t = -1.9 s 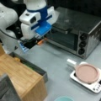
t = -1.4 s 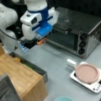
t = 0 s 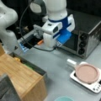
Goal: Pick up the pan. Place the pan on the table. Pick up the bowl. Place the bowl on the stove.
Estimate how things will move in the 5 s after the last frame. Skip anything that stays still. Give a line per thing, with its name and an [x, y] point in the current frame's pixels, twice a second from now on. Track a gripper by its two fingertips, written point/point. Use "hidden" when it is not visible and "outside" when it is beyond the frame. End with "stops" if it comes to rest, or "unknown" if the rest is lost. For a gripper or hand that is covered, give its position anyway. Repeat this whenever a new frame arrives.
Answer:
gripper: [57, 48]/[67, 41] [61, 51]/[70, 43] [64, 55]/[73, 48] [65, 57]/[74, 50] [64, 60]/[73, 53] [65, 62]/[75, 55] [67, 66]/[75, 58] [67, 66]/[75, 59] [67, 68]/[75, 60] [67, 68]/[76, 60] [68, 67]/[75, 61]

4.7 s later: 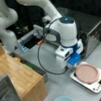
pink pan with white handle: [86, 73] [86, 73] [84, 74] [83, 71] [79, 68] [77, 65] [74, 62] [70, 62] [66, 62] [62, 63] [60, 65]
gripper: [67, 68]/[76, 60] [69, 66]/[74, 62] [70, 64]/[72, 62] [69, 61]/[71, 60] [65, 56]/[67, 55] [62, 56]/[64, 54] [59, 55]/[60, 53] [54, 56]/[55, 54] [49, 55]/[50, 54] [48, 56]/[50, 54] [47, 58]/[49, 56]

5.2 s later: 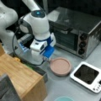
pink pan with white handle: [59, 66] [58, 66] [57, 66] [57, 67] [57, 67] [57, 67] [57, 68] [57, 68] [57, 69] [57, 69] [57, 70]
gripper: [46, 58]/[47, 56] [45, 58]/[46, 57] [45, 58]/[46, 57] [44, 58]/[46, 57] [44, 58]/[46, 57] [44, 58]/[46, 57] [44, 58]/[46, 57] [44, 59]/[47, 56] [42, 61]/[50, 54] [42, 59]/[50, 52] [43, 55]/[51, 48]

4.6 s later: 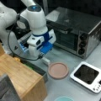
gripper: [42, 58]/[50, 50] [45, 54]/[53, 47] [52, 53]/[60, 45] [55, 49]/[63, 41] [56, 53]/[64, 43] [55, 60]/[62, 50] [56, 74]/[63, 61] [61, 91]/[66, 75] outside/[69, 85] outside/[64, 95] outside

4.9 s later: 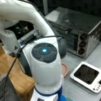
teal bowl with carrot: [64, 99] [64, 99] [64, 99] [64, 99] [64, 99] [64, 99] [64, 99] [65, 99] [67, 99] [69, 98] [74, 92]
gripper: outside/[56, 99] outside outside outside outside outside outside outside outside outside outside

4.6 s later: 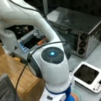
teal bowl with carrot: [69, 98] [76, 90] [82, 82] [89, 75] [90, 70] [90, 67] [89, 68] [89, 69] stops
gripper: outside [68, 99]/[69, 99] [78, 88]/[78, 88] [84, 79]/[85, 78] [86, 74]/[86, 73] [85, 72]/[85, 72] [84, 74]/[84, 74] [83, 75]/[83, 75] [80, 79]/[85, 74] [79, 81]/[86, 72] [78, 77]/[86, 67]

